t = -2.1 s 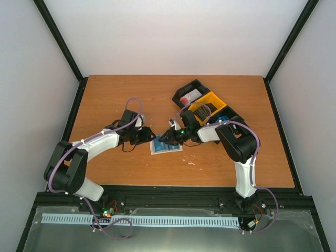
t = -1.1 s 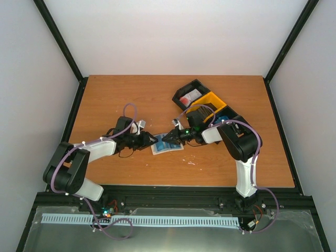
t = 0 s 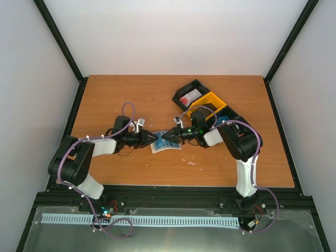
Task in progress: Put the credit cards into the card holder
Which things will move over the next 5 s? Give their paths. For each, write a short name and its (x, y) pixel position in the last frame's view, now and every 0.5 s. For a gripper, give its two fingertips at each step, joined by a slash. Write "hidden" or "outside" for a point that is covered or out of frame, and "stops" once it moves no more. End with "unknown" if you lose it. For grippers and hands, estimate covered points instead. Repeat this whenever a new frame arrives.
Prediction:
robot's left gripper: (155, 140)/(157, 138) (157, 138)/(157, 138) (158, 139)/(159, 137) (166, 139)/(168, 137) (161, 136)/(166, 134) (154, 140)/(157, 138) (153, 144)/(154, 143) (153, 144)/(154, 144) (152, 144)/(154, 143) (146, 132)/(155, 130) (128, 126)/(143, 123)
robot's right gripper: (162, 138)/(162, 138) (162, 139)/(164, 142) (166, 136)/(171, 139) (175, 130)/(183, 133) (176, 130)/(185, 131) (164, 143)/(169, 141) (160, 147)/(164, 146) (158, 146)/(161, 146) (157, 144)/(161, 144) (187, 107)/(194, 108) (201, 101)/(208, 101)

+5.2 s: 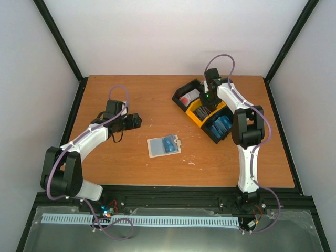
black credit card: (207, 109) (207, 109) (207, 109) (208, 109) (208, 109) (208, 109) (209, 108) (209, 108) (210, 107) (212, 106) (214, 104)
black and yellow card bins: (207, 110) (207, 110) (207, 110) (209, 109) (209, 109) (210, 109) (210, 108) (211, 108) (212, 108) stops
robot's right gripper: (202, 104)/(209, 103) (206, 107)/(211, 106) (207, 109)/(211, 108) (210, 107)/(213, 106) (208, 107)/(213, 105) (208, 106)/(212, 104) (208, 106)/(211, 104) (210, 105)/(213, 103) (213, 104)/(216, 103) (217, 101)/(219, 100) (219, 100)/(221, 99)

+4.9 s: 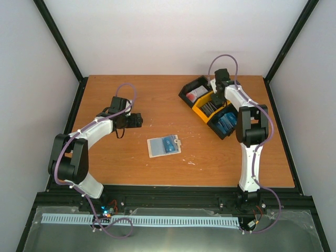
black credit card: (214, 104) (214, 104) (215, 103) (220, 91) (189, 108) (170, 132) (167, 143) (166, 145) stops
robot's left gripper: (128, 122)/(142, 120) (127, 122)/(142, 120) (127, 122)/(142, 120) (127, 116)/(144, 115) (132, 115)/(147, 114) (141, 135)/(151, 133) (144, 146)/(152, 144) (146, 148)/(151, 147) stops
robot's right gripper: (219, 100)/(221, 99) (221, 103)/(223, 101) (220, 100)/(220, 100) (221, 89)/(221, 89) (191, 102)/(191, 102) (170, 137)/(170, 137) (169, 143)/(169, 143) (167, 144)/(167, 144) stops

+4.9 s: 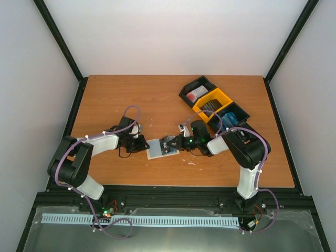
robot's right gripper: (167, 144)/(167, 144) (165, 145)/(165, 145) (167, 146)/(167, 146) (168, 146)/(168, 146) (166, 146)/(166, 146) (170, 146)/(170, 147) (167, 146)/(168, 146) (164, 147)/(165, 148) (162, 146)/(165, 148) (158, 145)/(164, 148) (155, 145)/(161, 148)

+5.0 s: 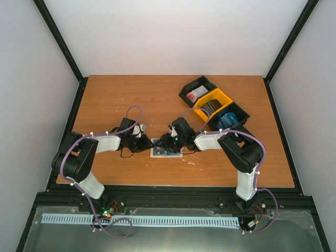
beige card holder: (166, 148) (171, 148) (174, 148) (174, 148) (174, 148) (174, 148) (174, 148) (174, 148) (173, 148) (172, 148) (176, 148)
blue credit card: (173, 147) (177, 147) (180, 148) (180, 148) (180, 148) (180, 148) (180, 148) (179, 147) (179, 147) (178, 147) (182, 147)
black credit card: (159, 148) (164, 147) (167, 146) (167, 146) (167, 146) (167, 146) (167, 146) (167, 146) (166, 146) (165, 146) (169, 147)
robot's left gripper: (152, 147)/(154, 146) (145, 147)/(152, 145) (137, 141)/(150, 138) (136, 137)/(151, 134) (139, 143)/(153, 139) (147, 147)/(158, 142) (151, 147)/(160, 142) (155, 147)/(164, 142) (160, 146)/(167, 141) stops
robot's right gripper: (155, 145)/(161, 148) (157, 144)/(166, 148) (165, 136)/(177, 138) (175, 126)/(187, 128) (179, 135)/(191, 135) (179, 143)/(191, 140) (181, 148)/(193, 146) (180, 150)/(192, 149) (179, 147)/(190, 147) (178, 146)/(189, 146) (187, 147)/(198, 148)

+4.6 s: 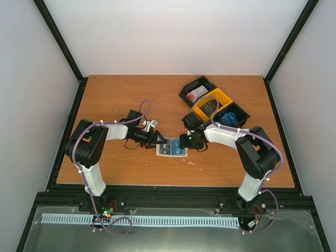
beige card holder: (172, 148) (177, 148) (177, 148) (177, 148) (177, 148) (180, 148) stops
black credit card: (165, 146) (171, 148) (171, 148) (171, 148) (170, 148) (172, 147) hidden hidden hidden hidden hidden
robot's left gripper: (161, 146)/(166, 142) (161, 146)/(166, 143) (160, 146)/(166, 143) (161, 146)/(168, 142) (164, 146)/(170, 142) (172, 143)/(176, 140) (180, 143)/(184, 141) (179, 143)/(183, 141) (176, 140)/(182, 140) stops
robot's right gripper: (181, 146)/(192, 146) (189, 146)/(199, 147) (194, 144)/(203, 145) (194, 145)/(199, 146) (191, 145)/(194, 145) (190, 145)/(193, 145) (194, 146)/(197, 147) (194, 145)/(196, 146) (193, 144)/(193, 144) (189, 143)/(190, 143) (185, 146)/(189, 146)

